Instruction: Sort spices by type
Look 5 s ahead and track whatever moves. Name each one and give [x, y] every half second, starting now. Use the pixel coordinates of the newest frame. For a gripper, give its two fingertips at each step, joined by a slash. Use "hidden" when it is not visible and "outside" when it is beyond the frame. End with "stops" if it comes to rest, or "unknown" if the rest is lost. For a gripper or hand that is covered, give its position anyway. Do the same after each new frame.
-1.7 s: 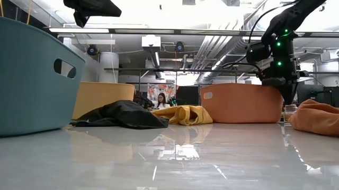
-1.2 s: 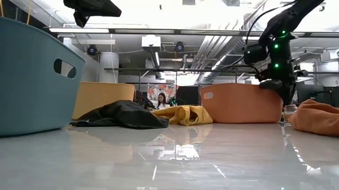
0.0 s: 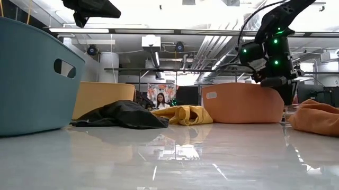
small glass jar of yellow spice: [290, 115] [272, 114] [254, 114] [236, 113] [236, 113] [233, 111] [232, 94] [234, 69] hidden hidden hidden
robot's right gripper: [289, 109]/[289, 109] [266, 105]/[266, 105] [226, 63]/[226, 64] [230, 77]/[226, 77] [238, 113]/[228, 106] [236, 114]/[230, 110] [219, 65]/[219, 63] [232, 67]/[235, 65] [216, 82]/[219, 79] [206, 85]/[210, 83] [213, 82]/[217, 80]

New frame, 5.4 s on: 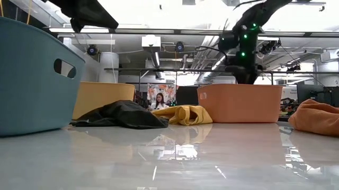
robot's right gripper: [241, 91]/[247, 90] [249, 108]/[257, 107] [247, 112]/[256, 111] [242, 111]/[254, 110] [230, 74]/[241, 76] [253, 41]/[257, 54] outside outside outside outside outside

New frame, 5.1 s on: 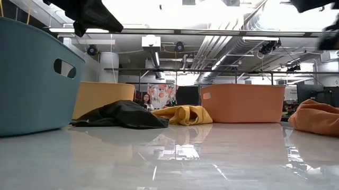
orange spice bottle with black cap: hidden hidden hidden hidden hidden hidden [338, 119] [338, 119] hidden hidden [294, 91]
robot's left gripper: [123, 24]/[123, 24] [123, 24]/[123, 24] [123, 24]/[123, 24] [123, 24]/[123, 24] [123, 24]/[123, 24] [123, 24]/[123, 24] [123, 24]/[123, 24] [123, 24]/[123, 24] [123, 24]/[123, 24] [132, 15]/[132, 15] [167, 30]/[171, 23]
robot's right gripper: outside outside outside outside outside outside outside outside outside outside [280, 91]/[268, 89]

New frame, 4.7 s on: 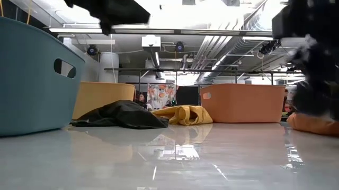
orange spice bottle with black cap: [326, 105] [273, 83] [238, 69] [232, 68] [228, 68] [222, 89] [219, 117] stops
robot's left gripper: [150, 16]/[151, 13] [185, 27]/[189, 16] [207, 44]/[205, 56] [205, 48]/[205, 59] [205, 50]/[205, 55] [195, 59]/[195, 66] [183, 77]/[183, 77] [177, 83]/[177, 83] [201, 78]/[202, 78] [208, 93]/[214, 95] [203, 101]/[208, 104]
robot's right gripper: outside/[319, 120] [249, 82]/[242, 79] [219, 76]/[212, 74] [208, 72]/[202, 71] [207, 71]/[199, 70] [202, 70]/[197, 67] [211, 80]/[206, 75] [232, 101]/[229, 98] [233, 36]/[234, 43] [241, 36]/[242, 43] [240, 38]/[242, 44]

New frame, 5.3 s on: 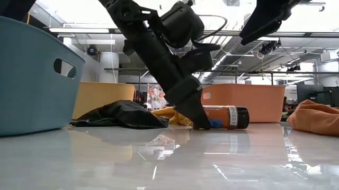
orange spice bottle with black cap: [220, 117] [197, 107] [186, 70] [176, 32] [171, 6] [173, 14] [183, 61] [180, 74] [176, 60] [175, 60] [171, 57]
robot's left gripper: [203, 115]/[208, 122] [188, 107]/[190, 111] [163, 32]/[165, 30] [158, 16]/[159, 11] [165, 13]/[166, 8] [163, 19]/[165, 13] [162, 29]/[163, 25] [170, 63]/[170, 63] [178, 63]/[179, 61] stops
robot's right gripper: [240, 37]/[242, 44] [237, 34]/[239, 42] outside/[209, 9] outside/[183, 9] outside/[181, 7] outside/[182, 10] [189, 56]/[190, 59] [186, 60]/[185, 62] [185, 50]/[183, 54] [185, 50]/[183, 54] [182, 46]/[180, 52]

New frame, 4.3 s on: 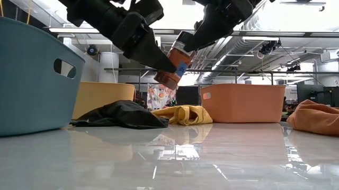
orange spice bottle with black cap: [176, 61] [173, 58] [169, 55] [161, 25] [172, 11] [187, 10] [189, 18] [197, 38] [198, 46] [200, 52] [200, 53]
robot's left gripper: [175, 67]/[175, 66] [177, 66]/[177, 65] [170, 64]/[170, 63] [154, 22]/[154, 16] [185, 16]/[186, 10] [189, 14]/[190, 8] [183, 16]/[185, 6] [168, 28]/[169, 19] [179, 37]/[182, 27] [198, 40]/[203, 30] [198, 47]/[202, 40]
robot's right gripper: [185, 50]/[183, 54] [185, 49]/[182, 53] [184, 40]/[186, 43] [191, 24]/[192, 42] [174, 18]/[177, 37] [174, 21]/[176, 31] [175, 25]/[176, 33] [189, 57]/[191, 61] [195, 69]/[195, 73] [195, 68]/[194, 73] [196, 74]/[195, 78]

